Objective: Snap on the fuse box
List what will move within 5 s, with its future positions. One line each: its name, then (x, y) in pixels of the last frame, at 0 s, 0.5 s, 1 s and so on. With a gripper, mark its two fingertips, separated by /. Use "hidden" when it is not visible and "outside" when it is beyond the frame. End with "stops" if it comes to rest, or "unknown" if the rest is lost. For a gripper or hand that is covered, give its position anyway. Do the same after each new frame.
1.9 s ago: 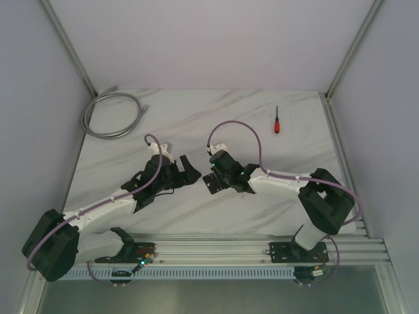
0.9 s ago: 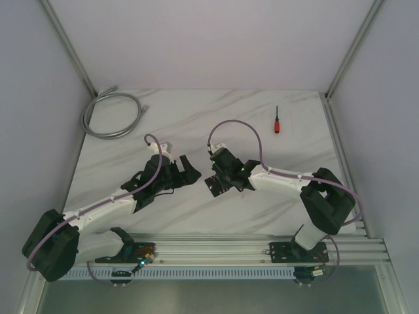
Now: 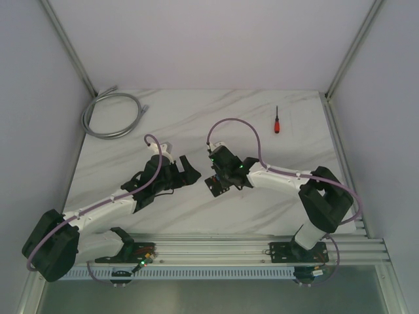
robot's right gripper: (224, 181)/(225, 180) (223, 180)/(223, 180) (224, 182)/(224, 182) (224, 182)/(224, 182) (222, 182)/(223, 182) (230, 170)/(239, 168) (226, 172)/(235, 170) (228, 175)/(237, 172) (231, 177)/(240, 175) (237, 180)/(246, 178) (232, 175)/(245, 174)

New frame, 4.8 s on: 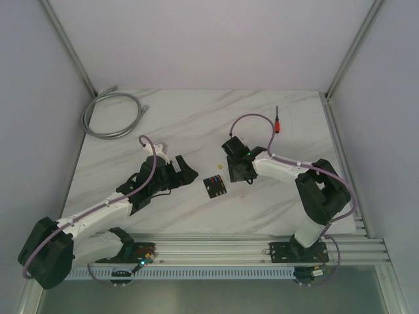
robot's left gripper: (180, 177)/(197, 173) (179, 178)/(196, 173) (179, 178)/(196, 173) (179, 178)/(196, 173) (179, 178)/(196, 174) (179, 178)/(196, 174) (179, 178)/(196, 174) (182, 176)/(198, 172) (203, 164)/(215, 164) (215, 160)/(222, 160) (217, 158)/(218, 158)
robot's right gripper: (235, 180)/(246, 178) (230, 173)/(243, 173) (231, 176)/(244, 176) (234, 179)/(246, 178) (232, 177)/(242, 175) (232, 177)/(239, 176) (234, 176)/(238, 176) (234, 168)/(238, 168) (224, 154)/(228, 154) (217, 154)/(221, 155) (215, 154)/(219, 155)

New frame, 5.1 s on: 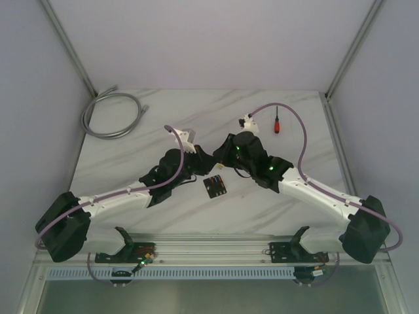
red blade fuse: hidden hidden (208, 155) (213, 164) (215, 170) (216, 167) (220, 172) hidden hidden hidden hidden
robot's left gripper: (217, 158)/(218, 158) (214, 157)/(214, 157) (210, 158)/(210, 158) (216, 169)/(216, 169) (218, 173)/(218, 173) (216, 168)/(218, 171) (185, 162)/(202, 165) (173, 166)/(193, 163) (171, 171)/(190, 166) stops
robot's right gripper: (215, 153)/(218, 154) (211, 153)/(218, 154) (218, 155)/(225, 151) (216, 169)/(218, 162) (216, 171)/(217, 168) (217, 167)/(217, 167) (222, 169)/(222, 169) (221, 180)/(221, 180) (218, 185)/(218, 185) stops

